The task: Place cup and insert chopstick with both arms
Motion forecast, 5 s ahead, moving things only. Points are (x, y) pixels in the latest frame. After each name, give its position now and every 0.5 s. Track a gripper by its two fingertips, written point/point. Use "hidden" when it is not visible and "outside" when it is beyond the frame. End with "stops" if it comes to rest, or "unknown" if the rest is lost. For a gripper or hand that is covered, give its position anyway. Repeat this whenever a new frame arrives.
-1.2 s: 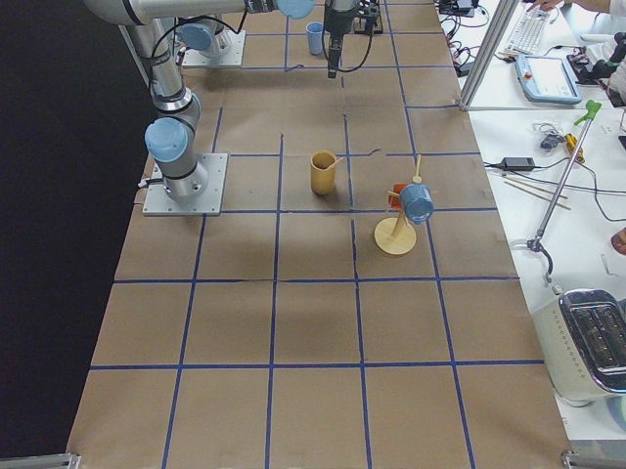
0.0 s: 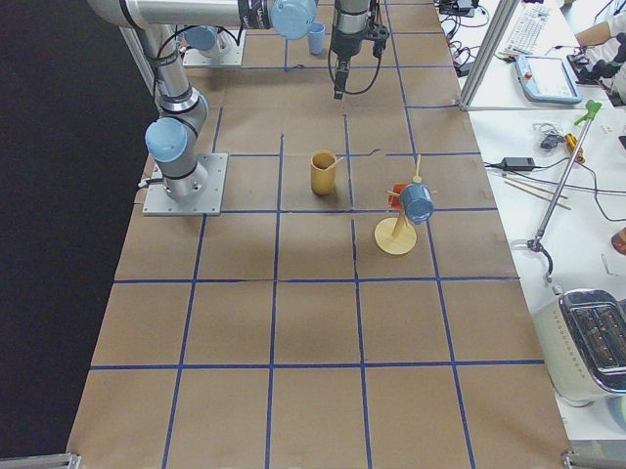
light blue cup: (316, 38) hidden hidden hidden (336, 38) hidden hidden hidden hidden (348, 91) (348, 91)
pink chopstick: (329, 171) (329, 171) (329, 171) (329, 171) (329, 171) (326, 173) (322, 176) (323, 160) (328, 129) (333, 100) (343, 79)
tan bamboo holder: (323, 173) (323, 173) (323, 173) (323, 173) (323, 173) (319, 178) (313, 186) (310, 190) stops
right gripper: (337, 99)/(338, 95) (342, 132)/(342, 128) (344, 157)/(344, 152) (340, 161)/(340, 156) (336, 164)/(336, 160) (336, 165)/(336, 161) (338, 162)/(338, 159) (342, 143)/(342, 140) (349, 110)/(349, 107) (357, 79)/(357, 76) (366, 57)/(366, 54)
left gripper: (316, 27)/(316, 23) (318, 28)/(318, 24) (321, 29)/(321, 25) (328, 31)/(328, 27) (335, 33)/(335, 29) (341, 45)/(341, 40) (347, 62)/(347, 58) outside outside outside outside

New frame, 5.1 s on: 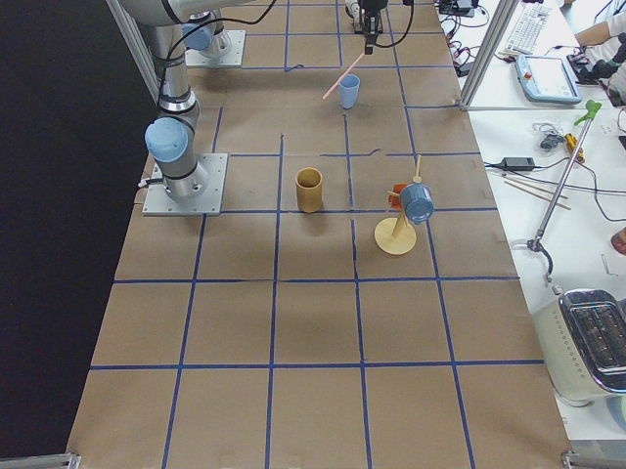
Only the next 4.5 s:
pink chopstick: (344, 75) (355, 57) (362, 48) (363, 56) (361, 64) (358, 73) stops
right gripper: (368, 54)/(368, 51) (378, 35)/(378, 32) (384, 26)/(384, 23) (384, 36)/(384, 33) (384, 46)/(384, 42) (383, 56)/(383, 51) (383, 55)/(383, 51) (368, 66)/(369, 62) (355, 75)/(356, 71) (352, 79)/(353, 74)

